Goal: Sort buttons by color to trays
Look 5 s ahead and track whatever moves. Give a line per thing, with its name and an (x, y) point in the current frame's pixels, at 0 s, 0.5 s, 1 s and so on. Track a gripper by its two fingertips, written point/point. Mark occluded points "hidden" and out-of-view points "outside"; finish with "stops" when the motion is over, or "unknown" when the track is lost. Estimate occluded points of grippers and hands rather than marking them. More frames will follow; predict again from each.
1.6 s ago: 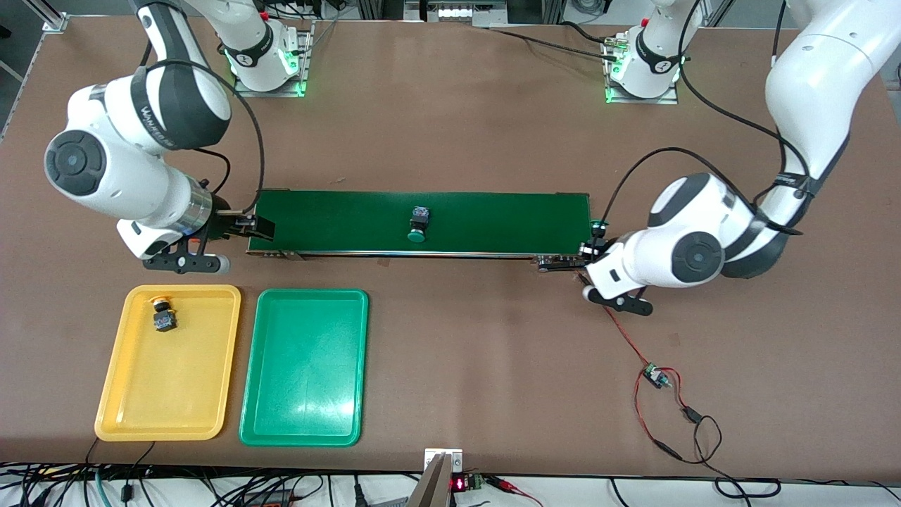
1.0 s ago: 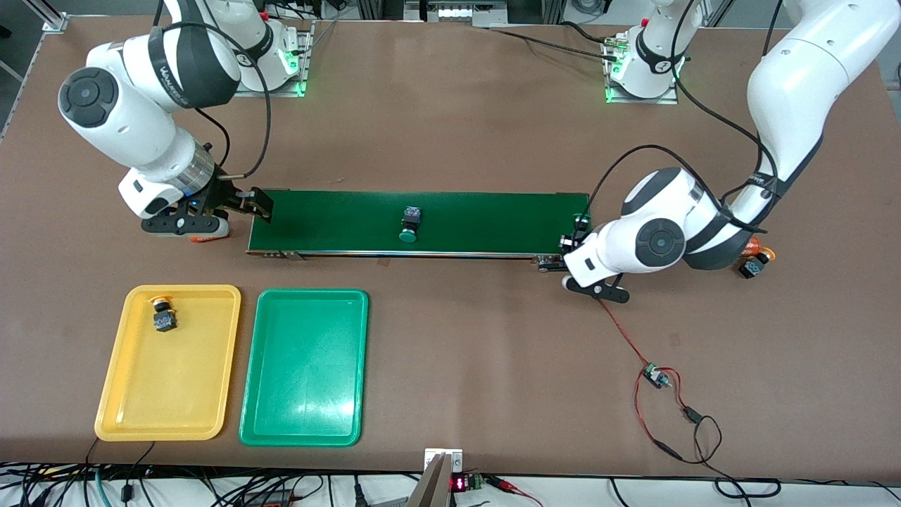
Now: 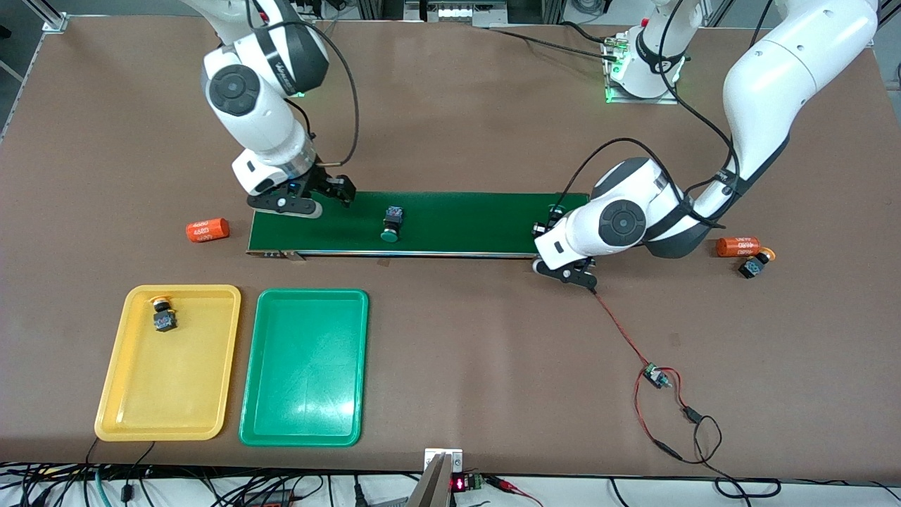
green push button: (391, 224) (383, 224) (374, 224) (366, 224) (358, 224) (350, 224) (342, 224) (335, 224) (298, 229) (253, 263) (253, 285)
green push button: (555, 220) (547, 221) (539, 221) (532, 221) (524, 221) (516, 221) (507, 221) (499, 221) (489, 221) (482, 221) (474, 221)
robot's left gripper: (542, 237)/(558, 242) (535, 235)/(558, 242) (556, 252)/(595, 261) (601, 279)/(644, 288) (616, 291)/(660, 293) (668, 288)/(713, 286) (702, 256)/(745, 257) (721, 231)/(750, 255) (735, 231)/(744, 268) (738, 230)/(741, 266) (734, 225)/(735, 261)
robot's right gripper: (308, 199)/(344, 204) (328, 207)/(363, 213) (334, 210)/(370, 213) (335, 211)/(371, 213) (338, 217)/(373, 218) (335, 223)/(365, 225) (335, 230)/(355, 231) (332, 235)/(345, 235) (292, 238)/(307, 239) (237, 273)/(253, 271) (249, 308)/(264, 306)

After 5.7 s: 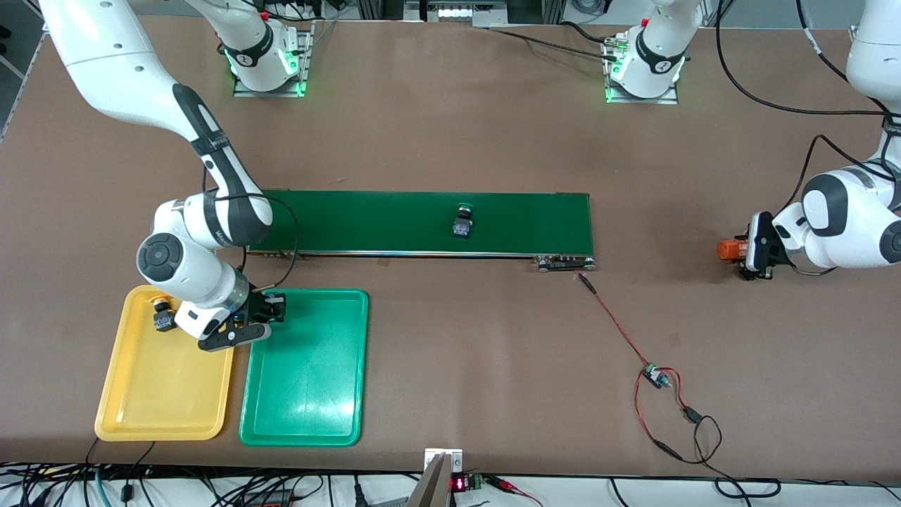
green push button: (275, 307) (279, 313) (284, 318) stops
green push button: (462, 221) (452, 221) (443, 221) (433, 221) (423, 221) (414, 221) (404, 221) (395, 221) (388, 221) (380, 221) (371, 221)
orange cylinder: (739, 251) (692, 240) (644, 228) (600, 220) (565, 221) (556, 220) (548, 218) (538, 220) (530, 220) (522, 220) (513, 220)
robot's left gripper: (738, 240)/(736, 260) (729, 241)/(727, 260) (671, 225)/(666, 246) (596, 209)/(593, 229) (561, 212)/(560, 232) (557, 212)/(556, 233) (600, 228)/(606, 270) (708, 248)/(730, 284) (745, 252)/(775, 278) (739, 257)/(769, 278) (740, 260)/(769, 281)
robot's right gripper: (269, 323)/(282, 320) (272, 328)/(293, 323) (261, 328)/(295, 320) (239, 292)/(275, 286) (255, 252)/(293, 255) (291, 259)/(327, 260) (314, 249)/(354, 250) (326, 239)/(365, 241) (341, 236)/(379, 240) stops

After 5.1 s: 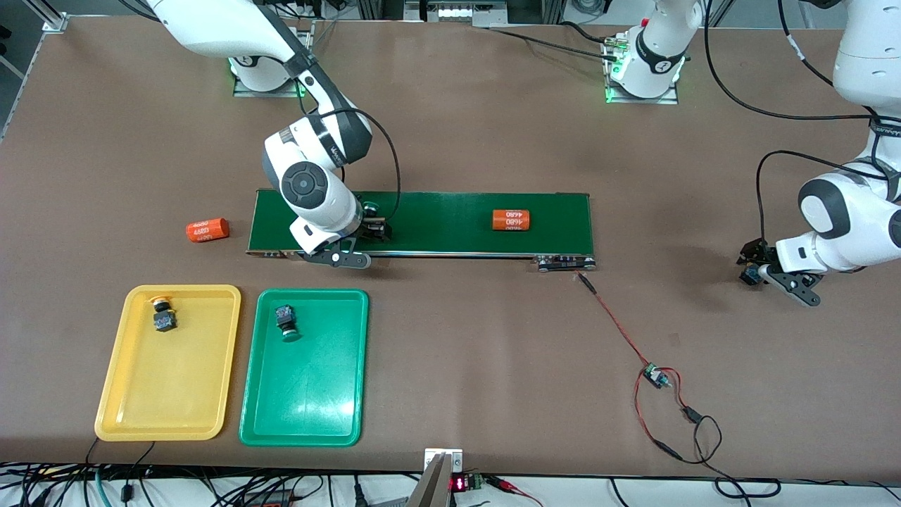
green push button: (369, 221) (364, 221) (341, 235) (290, 272) (309, 314) (324, 323) (331, 327) stops
orange cylinder: (511, 220) (502, 220) (494, 220) (485, 220) (476, 220) (467, 220) (458, 220) (448, 218) (440, 218) (429, 218) (419, 218)
yellow push button: (756, 266) (752, 267) (722, 258) (655, 232) (592, 214) (574, 223) (561, 227) (547, 227) (543, 225) (536, 225) (526, 225)
robot's left gripper: (741, 262)/(767, 281) (751, 271)/(765, 282) (713, 262)/(728, 272) (639, 238)/(656, 245) (583, 222)/(600, 226) (568, 231)/(584, 235) (555, 235)/(571, 238) (542, 231)/(560, 233) (539, 232)/(578, 236) (635, 242)/(680, 239) (758, 226)/(806, 216)
robot's right gripper: (345, 234)/(380, 238) (351, 229)/(367, 231) (337, 231)/(354, 232) (274, 285)/(293, 283) (297, 331)/(314, 329) (311, 337)/(330, 334) (294, 330)/(333, 324) (222, 268)/(269, 264) (113, 196)/(167, 196) (86, 148)/(141, 150) (103, 161)/(156, 163)

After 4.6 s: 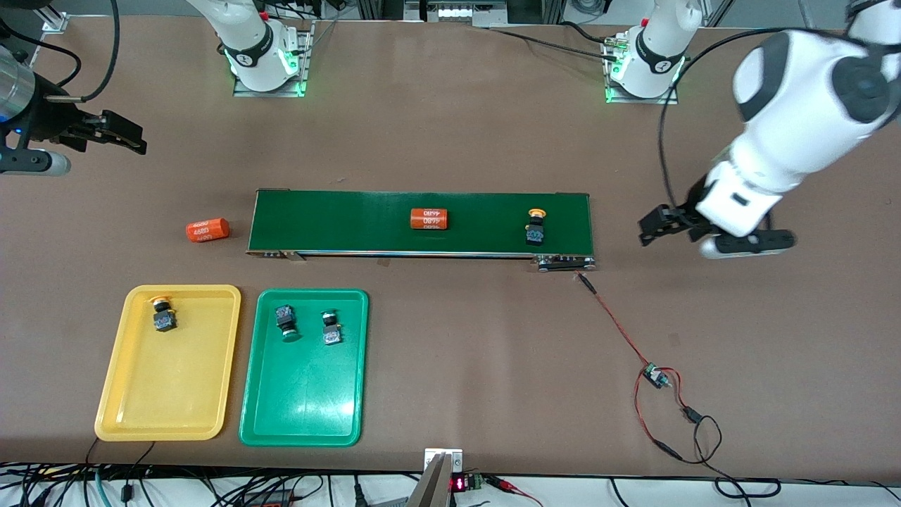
orange cylinder: (428, 218) (418, 218) (409, 218) (399, 218) (390, 218) (380, 218) (371, 217) (363, 217) (354, 217) (345, 217) (336, 217)
yellow push button: (535, 225) (525, 225) (516, 225) (506, 225) (497, 225) (487, 225) (478, 225) (469, 225) (460, 225) (452, 225) (442, 224)
robot's left gripper: (645, 241)/(690, 237) (769, 225)/(817, 216) (776, 197)/(830, 192) (769, 194)/(826, 193) (771, 193)/(827, 194) (773, 190)/(830, 191) stops
robot's right gripper: (88, 147)/(142, 150) (105, 166)/(158, 168) (111, 179)/(163, 180) stops

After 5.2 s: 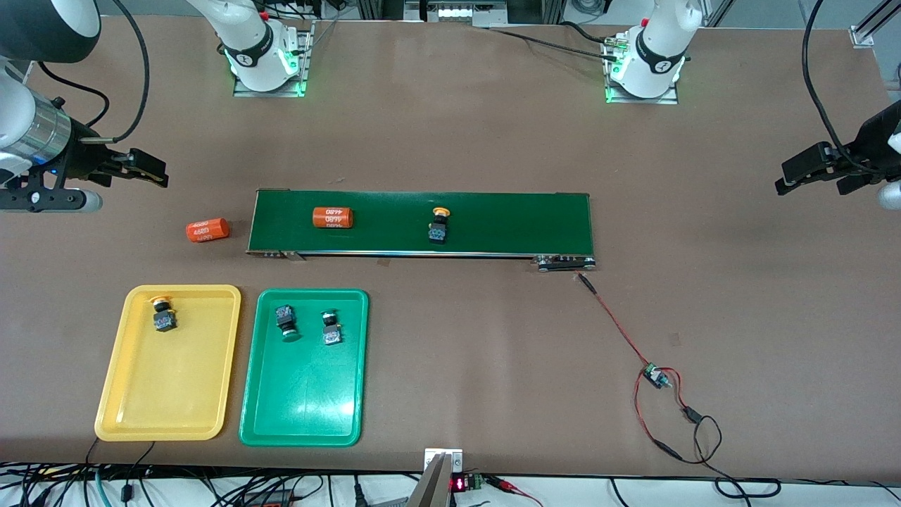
orange cylinder: (332, 217) (324, 217) (316, 217) (308, 217) (300, 217) (292, 217) (284, 216) (276, 216) (269, 215) (261, 215) (253, 216)
yellow push button: (438, 224) (430, 224) (422, 224) (414, 224) (406, 224) (399, 224) (391, 224) (382, 224) (375, 224) (367, 224) (359, 224)
robot's right gripper: (111, 182)/(163, 183) (112, 184)/(163, 185) (112, 184)/(164, 185) (114, 184)/(165, 185) (127, 184)/(178, 184) (160, 186)/(206, 185) (211, 195)/(253, 196) (241, 186)/(282, 186) (271, 184)/(309, 189) (303, 197)/(341, 201) (308, 201)/(346, 205)

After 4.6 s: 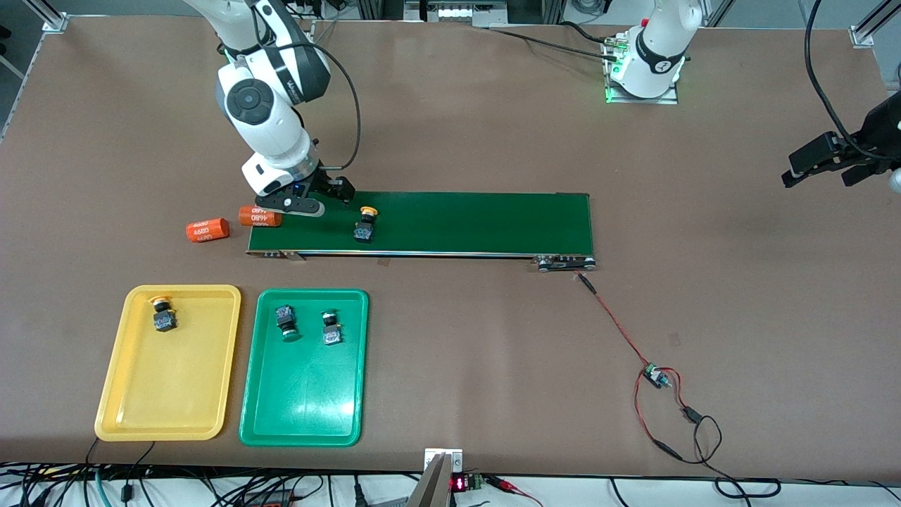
orange cylinder: (259, 215) (250, 216) (242, 214) (243, 205) stops
yellow push button: (365, 224) (358, 224) (350, 224) (342, 223) (335, 223) (330, 222) (317, 224) (249, 248) (206, 291) (201, 311) (202, 327)
robot's right gripper: (306, 199)/(344, 204) (308, 202)/(345, 206) (298, 219)/(339, 220) (301, 230)/(341, 232) (305, 230)/(343, 235) (316, 230)/(342, 234) (315, 234)/(331, 236) (242, 255)/(262, 253) (188, 321)/(207, 316) (185, 336)/(204, 331) (183, 341)/(214, 331)

